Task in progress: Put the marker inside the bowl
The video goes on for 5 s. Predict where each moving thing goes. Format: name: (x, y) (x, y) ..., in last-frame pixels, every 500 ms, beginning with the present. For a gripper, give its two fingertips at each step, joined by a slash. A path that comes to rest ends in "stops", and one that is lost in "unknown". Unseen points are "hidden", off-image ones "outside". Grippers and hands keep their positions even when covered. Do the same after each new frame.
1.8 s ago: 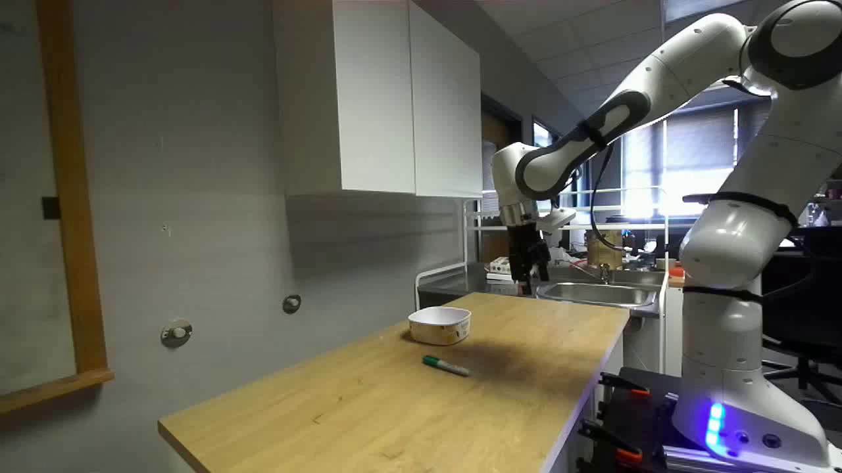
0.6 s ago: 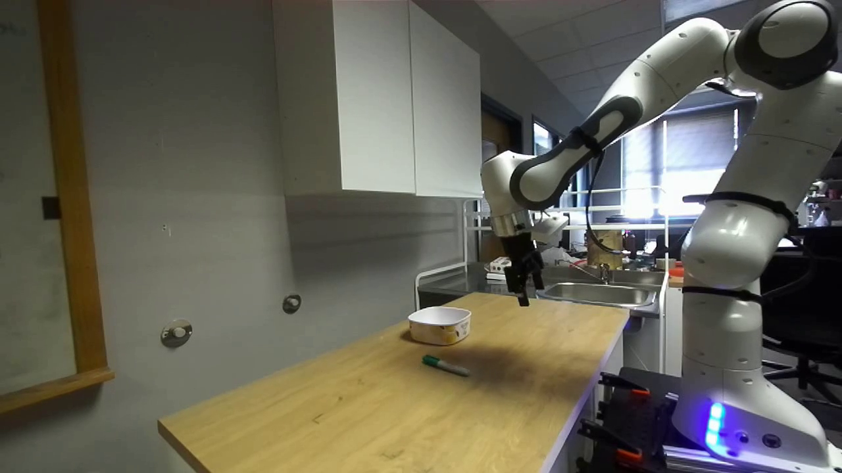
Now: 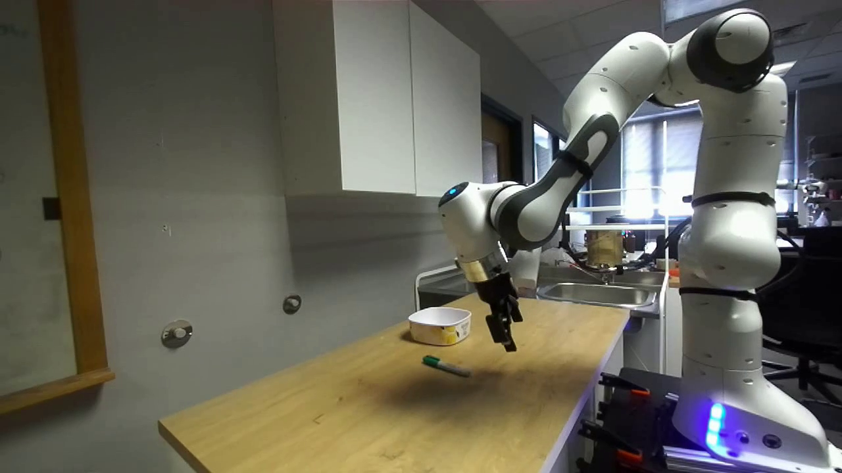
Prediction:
gripper: (517, 319)/(511, 346) (483, 312)/(478, 339) (480, 308)/(474, 332) (473, 312)/(466, 331) (477, 331)/(468, 349) (481, 352)/(471, 370) (463, 350)/(453, 368) (462, 352)/(451, 370) (459, 356)/(450, 370) (451, 359)/(449, 363) (449, 357)/(447, 360)

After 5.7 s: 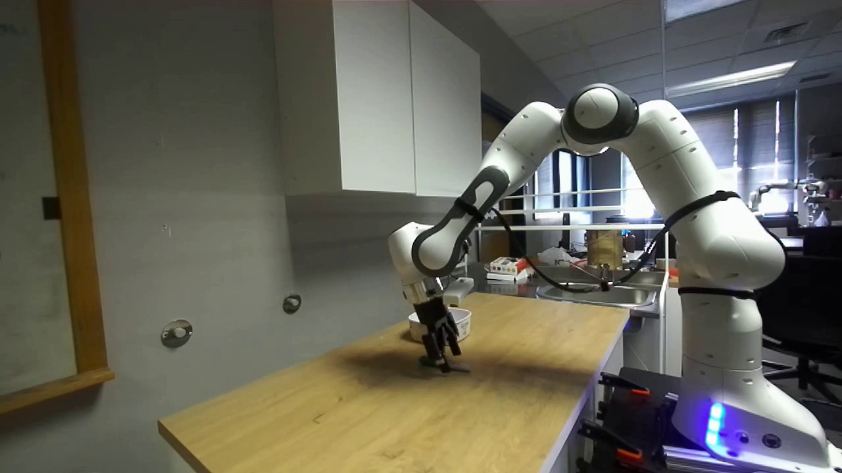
green-capped marker: (445, 365) (445, 365) (443, 365) (442, 360) (433, 334) (427, 294) (426, 278) (429, 279) (433, 283) (437, 286) hidden
gripper: (456, 353)/(448, 369) (457, 358)/(450, 372) (454, 362)/(452, 367) (452, 360)/(450, 365) (443, 335)/(441, 340) (436, 292)/(434, 297) (434, 275)/(432, 279) (440, 280)/(437, 285) (441, 284)/(439, 289) stops

